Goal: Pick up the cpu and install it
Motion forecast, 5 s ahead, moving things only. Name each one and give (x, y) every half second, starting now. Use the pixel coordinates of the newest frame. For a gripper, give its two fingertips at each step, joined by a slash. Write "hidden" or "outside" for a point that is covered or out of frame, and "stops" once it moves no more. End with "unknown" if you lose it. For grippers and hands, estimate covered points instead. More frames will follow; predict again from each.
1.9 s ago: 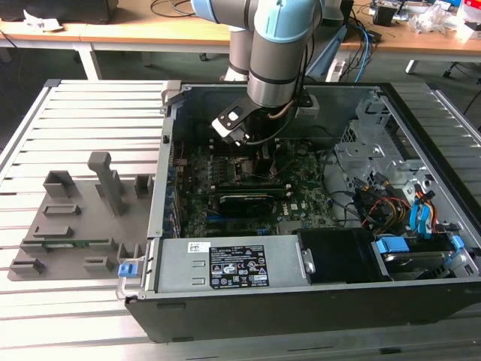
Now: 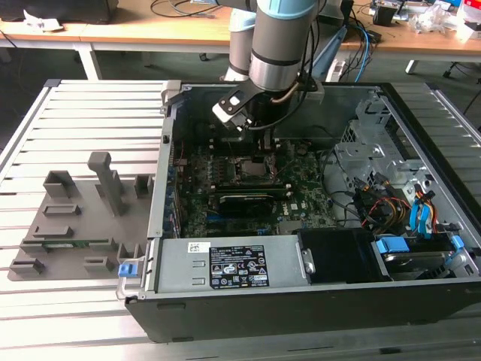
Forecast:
gripper: (257, 167)/(257, 165) (258, 160)/(258, 160) (258, 154)/(258, 154) (259, 146)/(259, 146) (260, 138)/(260, 138) (260, 136)/(260, 136) (260, 136)/(260, 136) (260, 136)/(260, 136) (266, 136)/(266, 136) (280, 136)/(280, 136) (293, 135)/(293, 135)

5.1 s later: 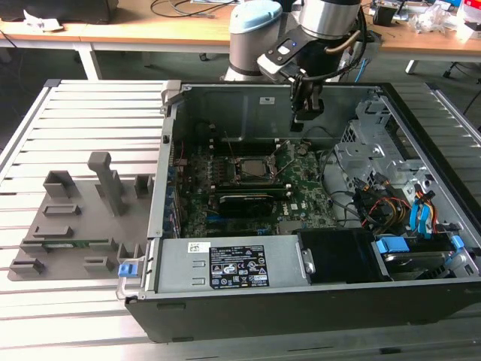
gripper: (295, 135)/(295, 135) (301, 136)/(301, 136) (304, 141)/(304, 141) (303, 148)/(302, 148) (301, 152)/(301, 152) (301, 153)/(301, 153) (299, 154)/(299, 153) (294, 154)/(294, 154) (291, 154)/(291, 154) (287, 154)/(287, 154) (284, 154)/(284, 154)

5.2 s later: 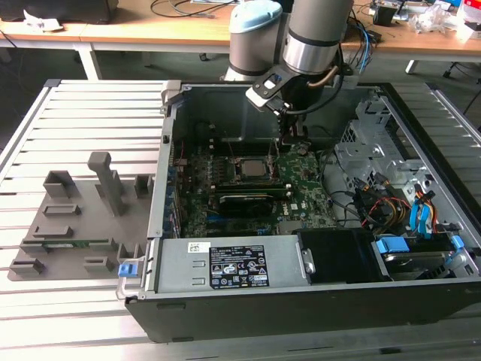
metal CPU socket load plate: (273, 156) (268, 159) (264, 162) (259, 165) (255, 168) stops
gripper: (282, 154)/(282, 154) (278, 154)/(278, 154) (275, 154)/(275, 154) (271, 155)/(270, 154) (267, 155)/(267, 155) (263, 155)/(263, 155) (260, 158)/(260, 157) (258, 163)/(258, 163) (247, 170)/(247, 169) stops

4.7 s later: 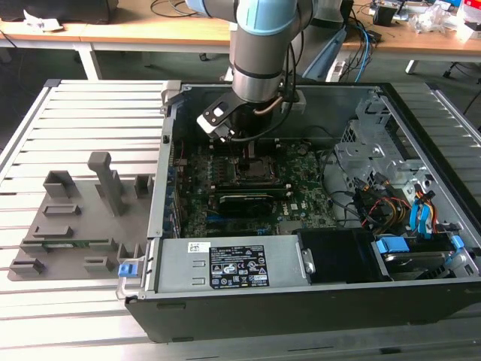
gripper: (244, 172)/(244, 171) (247, 171)/(247, 171) (252, 168)/(252, 168) (253, 159)/(253, 159) (254, 152)/(254, 152) (254, 148)/(254, 147) (255, 141)/(255, 140) stops

